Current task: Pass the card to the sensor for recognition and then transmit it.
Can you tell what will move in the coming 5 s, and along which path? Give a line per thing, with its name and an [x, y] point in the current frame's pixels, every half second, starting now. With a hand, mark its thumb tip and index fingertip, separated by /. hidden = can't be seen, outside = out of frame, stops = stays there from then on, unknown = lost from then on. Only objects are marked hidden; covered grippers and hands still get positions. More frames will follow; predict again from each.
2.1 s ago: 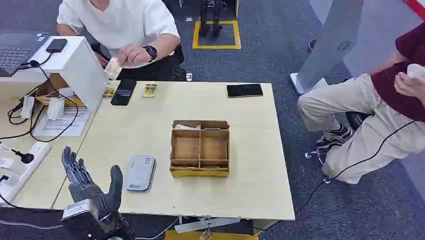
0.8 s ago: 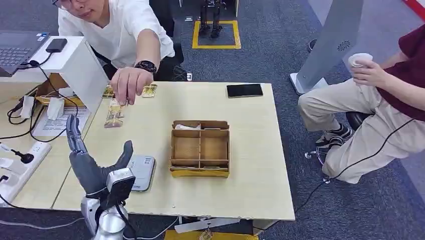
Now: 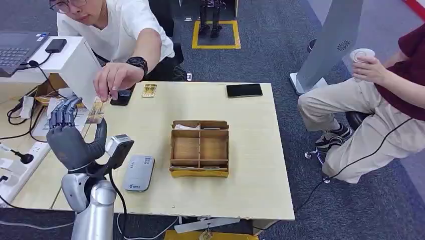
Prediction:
gold patterned card: [97, 110] [95, 108] [93, 109] [77, 112] [83, 116] [97, 125] [114, 138] [127, 150] [126, 155] [126, 160] [131, 166]
white cup: [363, 61] [364, 60] [384, 56] [394, 58] [389, 64] [378, 76] [367, 90] [357, 102] [356, 105] [354, 109] [349, 114]
robot hand: [103, 119]/[80, 99] [90, 115]/[86, 111] [88, 114]/[84, 111] [72, 120]/[65, 116] [78, 125]/[71, 121] [93, 133]/[88, 129] [110, 145]/[108, 140] [124, 155]/[125, 149] [123, 158]/[123, 153] [123, 162]/[123, 157] [129, 168]/[129, 163]
human hand with wristwatch on the left: [99, 93]/[104, 101] [108, 91]/[116, 101] [178, 109]/[184, 112] [158, 85]/[159, 88] [125, 32]/[122, 29] [111, 6]/[107, 1] stops
human hand on the right: [370, 58]/[357, 58] [371, 58]/[359, 58] [389, 57]/[378, 56] [398, 60]/[387, 57] [394, 64]/[382, 62] [384, 74]/[371, 73] [372, 87]/[359, 88] [363, 98]/[350, 100] [362, 101]/[348, 104] [360, 105]/[346, 108] [355, 111]/[343, 113]

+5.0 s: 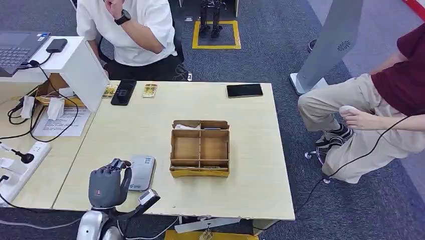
gold patterned card: [131, 166] [138, 174] [143, 176] [142, 170] [138, 157] [129, 127] [127, 107] [136, 101] [145, 95] [147, 91] [138, 93]
white cup: [349, 114] [349, 116] [349, 115] [357, 98] [364, 73] [351, 57] [351, 49] [370, 52] [389, 54] [404, 57] [413, 60]
robot hand: [129, 168]/[129, 163] [137, 177]/[137, 172] [144, 181]/[145, 175] [142, 174]/[141, 169] [135, 160]/[132, 155] [124, 133]/[119, 129] [121, 118]/[109, 111] [130, 122]/[106, 108] [138, 125]/[102, 105] [144, 137]/[99, 108] [146, 162]/[99, 120]
human hand with wristwatch on the left: [109, 5]/[106, 1] [121, 16]/[118, 13] [132, 44]/[128, 41] [135, 58]/[132, 58] [137, 79]/[136, 83] [126, 92]/[137, 103] [124, 97]/[139, 111] [133, 91]/[143, 103] [143, 85]/[146, 95] [146, 80]/[144, 91] [137, 77]/[133, 95]
human hand on the right: [355, 111]/[343, 113] [355, 112]/[343, 115] [355, 111]/[343, 114] [362, 95]/[349, 96] [369, 71]/[355, 70] [359, 53]/[342, 56] [361, 43]/[342, 47] [381, 47]/[361, 48] [401, 51]/[380, 49] [415, 54]/[396, 50] [419, 56]/[407, 50]

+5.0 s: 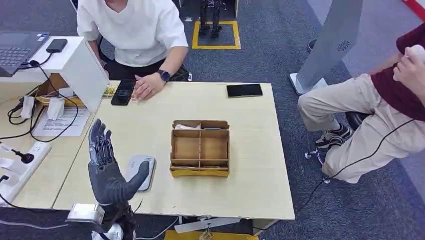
white cup: [413, 60] [410, 61] [399, 64] [385, 70] [375, 74] [370, 80] [367, 80] [365, 78] [361, 82] [357, 84] [355, 86]
robot hand: [146, 162]/[99, 120] [173, 186]/[132, 136] [193, 196]/[175, 158] [197, 192]/[201, 160] [193, 187]/[203, 155] [190, 187]/[203, 155] [184, 188]/[198, 156] [184, 185]/[194, 153] [182, 180]/[188, 147] [181, 182]/[187, 148] [181, 185]/[188, 151]
human hand with wristwatch on the left: [137, 77]/[133, 95] [120, 10]/[115, 3] [116, 9]/[111, 3] [116, 7]/[110, 3] [115, 7]/[110, 3] [114, 7]/[110, 1] [112, 7]/[108, 1] [111, 6]/[108, 0] [110, 6]/[107, 0] [111, 10]/[108, 5] [109, 6]/[107, 1]
human hand on the right: [419, 56]/[407, 50] [416, 54]/[404, 48] [404, 55]/[391, 56] [388, 59]/[376, 62] [377, 65]/[364, 67] [372, 72]/[359, 75] [369, 74]/[357, 76] [367, 72]/[354, 74] [364, 76]/[351, 80] [361, 79]/[348, 83] [359, 80]/[346, 85]

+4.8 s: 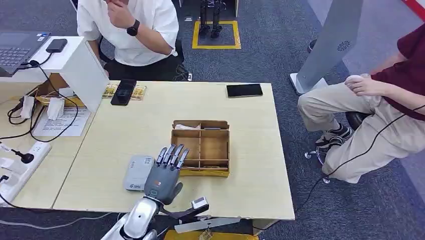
yellow patterned card: [185, 168] [185, 168] [181, 168] [178, 170] [178, 173] [177, 175] [174, 172] [170, 165] [164, 153] [149, 137] [141, 125]
cardboard box with dividers: [200, 149] [200, 149] [199, 150] [199, 153] [199, 156] [199, 158] stops
white cup: [356, 84] [353, 88] [352, 88] [352, 89] [354, 87] [356, 82] [357, 78] [355, 68] [347, 65] [339, 62] [333, 61]
robot hand: [181, 184]/[187, 150] [181, 186]/[188, 153] [177, 178]/[181, 160] [174, 174]/[177, 165] [173, 175]/[177, 167] [172, 173]/[175, 166] [168, 169]/[173, 163] [163, 163]/[167, 156] [155, 152]/[159, 145] [141, 137]/[144, 130] [135, 127]/[133, 120]
human hand with wristwatch on the left: [110, 6]/[107, 1] [109, 6]/[107, 1] [109, 10]/[108, 5] [108, 14]/[105, 9] [109, 16]/[106, 11] [109, 17]/[107, 12] [110, 17]/[108, 13] [131, 60]/[130, 64] [163, 89]/[159, 97] [160, 105]/[154, 114] [156, 114]/[149, 123]
human hand on the right: [360, 80]/[347, 84] [357, 82]/[345, 86] [356, 83]/[344, 87] [356, 84]/[343, 88] [357, 82]/[345, 86] [363, 75]/[348, 80] [364, 69]/[347, 77] [363, 60]/[345, 68] [354, 56]/[337, 66] [344, 54]/[329, 64] [337, 52]/[323, 63]

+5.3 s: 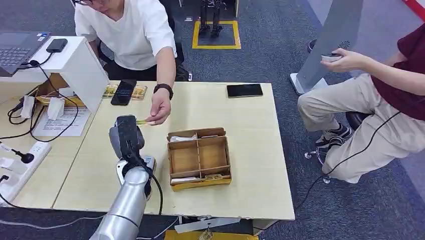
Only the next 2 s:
yellow patterned card: [140, 122] [139, 106] [137, 93] stops
white cup: [332, 61] [361, 54] [392, 51] [417, 57] hidden
robot hand: [136, 126]/[131, 118] [141, 120]/[122, 114] [143, 115]/[111, 110] [122, 124]/[84, 115] [89, 143]/[48, 131]
human hand with wristwatch on the left: [153, 114]/[146, 121] [146, 101]/[142, 107] [141, 90]/[139, 98] [130, 83]/[129, 96] [111, 74]/[111, 86]
human hand on the right: [336, 51]/[321, 63] [367, 46]/[349, 55] [399, 47]/[380, 51] [421, 61]/[411, 60] [424, 62]/[418, 66]

